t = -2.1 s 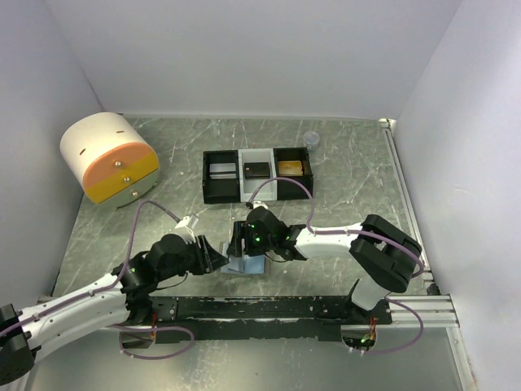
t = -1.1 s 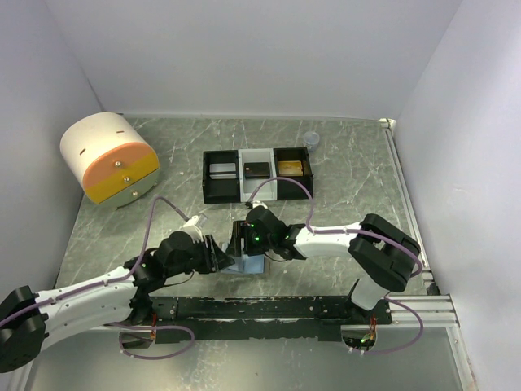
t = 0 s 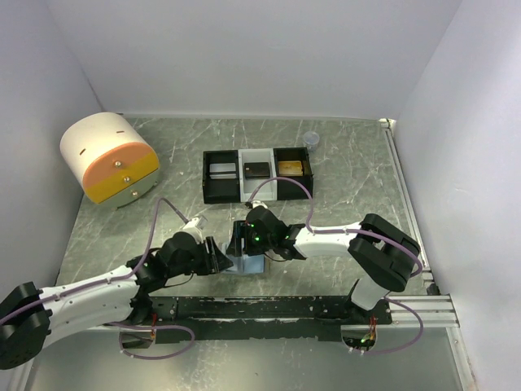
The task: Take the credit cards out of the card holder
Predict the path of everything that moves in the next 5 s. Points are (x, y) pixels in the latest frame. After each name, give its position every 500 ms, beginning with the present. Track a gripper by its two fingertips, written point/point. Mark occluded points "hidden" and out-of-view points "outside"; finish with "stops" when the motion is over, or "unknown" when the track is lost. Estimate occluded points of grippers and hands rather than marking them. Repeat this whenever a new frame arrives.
robot's left gripper: (223, 264)/(232, 263) (230, 265)/(235, 264) (233, 263)/(241, 263) (246, 260)/(257, 261) (240, 254)/(253, 256) (221, 256)/(236, 254) (228, 257)/(243, 257) (240, 254)/(253, 255) (245, 258)/(253, 258) (240, 260)/(248, 260) (239, 260)/(247, 260)
robot's right gripper: (227, 252)/(242, 251) (227, 252)/(242, 251) (226, 246)/(245, 244) (248, 227)/(269, 227) (255, 239)/(268, 239) (244, 250)/(249, 250) (260, 257)/(264, 256) (262, 256)/(265, 256) (261, 252)/(265, 252) (249, 255)/(253, 255) (255, 254)/(260, 254)

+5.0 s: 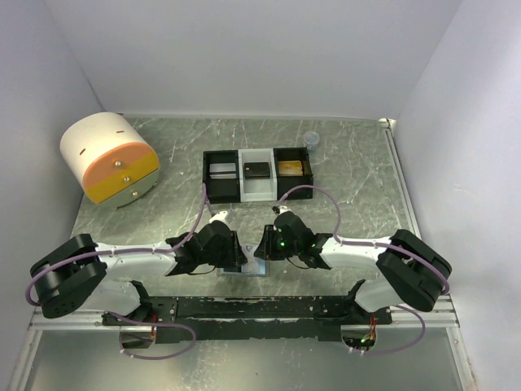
silver credit card: (255, 259) (253, 259) (252, 259) (252, 258) (251, 256) (250, 255) (246, 254) (234, 245) (224, 237) (231, 235) (237, 232)
robot's left gripper: (239, 260)/(247, 260) (240, 264)/(246, 263) (243, 265)/(246, 264) (246, 263)/(246, 263) (246, 261)/(246, 261) (245, 261)/(249, 260) (249, 259)/(249, 259) (237, 253)/(237, 253) (221, 243)/(221, 243) (226, 236)/(226, 236) (233, 239)/(233, 239)
robot's right gripper: (255, 254)/(260, 254) (255, 254)/(260, 254) (255, 254)/(259, 255) (255, 255)/(260, 255) (253, 256)/(259, 256) (254, 255)/(259, 254) (256, 254)/(260, 254) (254, 247)/(264, 246) (267, 221)/(284, 216) (261, 233)/(272, 230) (245, 241)/(248, 238)

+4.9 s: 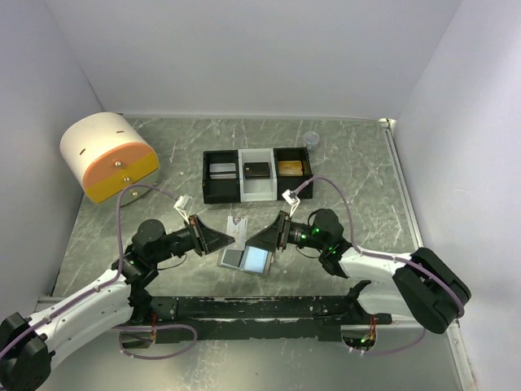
silver credit card: (237, 232) (238, 234) (238, 235) (237, 237) (238, 226) (239, 200) (226, 178) hidden hidden hidden hidden
robot's left gripper: (233, 238)/(233, 238) (234, 242)/(234, 242) (234, 243)/(234, 243) (233, 245)/(233, 245) (216, 234)/(228, 236) (187, 223)/(212, 221) (153, 209)/(180, 203) (147, 204)/(174, 198) (137, 202)/(165, 195) stops
robot's right gripper: (247, 241)/(250, 239) (241, 238)/(242, 237) (241, 238)/(241, 237) (240, 238)/(240, 238) (241, 228)/(241, 227) (241, 201)/(242, 201) (227, 181)/(228, 181) (221, 169)/(221, 168) stops

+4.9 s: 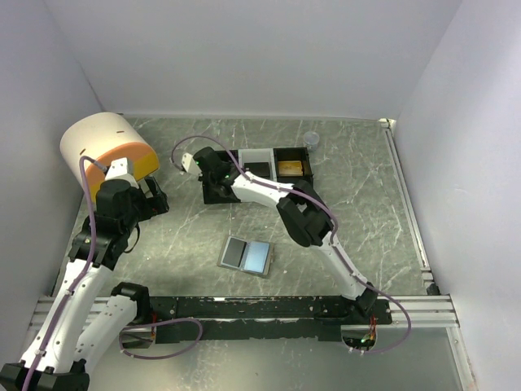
robot's left gripper: (136, 203)/(164, 195) (137, 203)/(164, 195) (138, 203)/(165, 196) (142, 203)/(170, 197) (153, 206)/(178, 201) (170, 208)/(192, 207) (202, 231)/(218, 231) (224, 245)/(234, 247) (228, 254)/(233, 254) (225, 252)/(233, 253) (232, 254)/(236, 254)
robot's right gripper: (222, 167)/(223, 166) (223, 173)/(228, 160) (215, 170)/(224, 155) (233, 167)/(252, 158) (243, 225)/(256, 225) (236, 248)/(246, 249) (242, 254)/(248, 256) (244, 254)/(247, 255) (242, 250)/(246, 251) stops

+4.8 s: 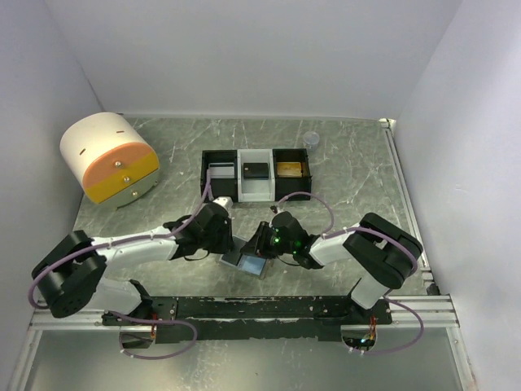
black credit card: (235, 252) (236, 253) (237, 253) (241, 254) (243, 255) (245, 255) (246, 255) (247, 255) stops
robot's left gripper: (229, 247)/(235, 248) (232, 259)/(236, 259) (231, 259)/(236, 260) (227, 259)/(233, 259) (227, 256)/(235, 257) (236, 252)/(246, 254) (233, 258)/(239, 258) (234, 258)/(238, 258) (233, 257)/(239, 258) (243, 252)/(251, 253) (240, 258)/(247, 258)
robot's right gripper: (241, 250)/(245, 251) (242, 250)/(246, 251) (244, 251)/(245, 251) (248, 251)/(249, 251) (251, 251)/(252, 252) (252, 252)/(253, 252) (253, 252)/(255, 252) (250, 252)/(252, 254) (252, 252)/(253, 252) stops

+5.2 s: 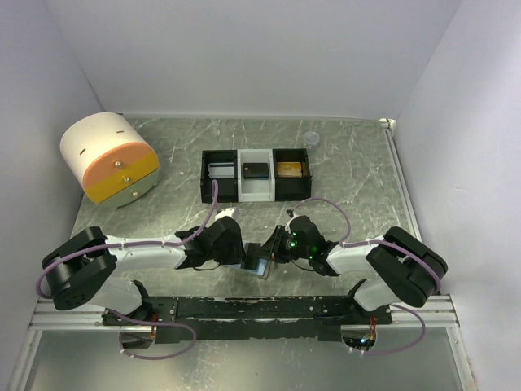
black credit card: (252, 256) (252, 256) (252, 256) (253, 256) (253, 254) (257, 245) (263, 228) (265, 208) (256, 183) hidden hidden
robot's left gripper: (241, 258)/(247, 258) (241, 258)/(247, 258) (239, 259)/(244, 259) (239, 259)/(244, 259) (238, 259)/(244, 259) (231, 258)/(240, 258) (211, 230)/(231, 231) (178, 207)/(205, 208) (151, 201)/(180, 198) stops
robot's right gripper: (255, 253)/(257, 254) (253, 255)/(255, 256) (254, 255)/(255, 255) (255, 255)/(256, 255) (257, 253)/(257, 253) (261, 246)/(262, 246) (265, 233)/(265, 233) (271, 206)/(272, 205) (263, 172)/(263, 171) (258, 166)/(258, 166) (257, 163)/(257, 162)

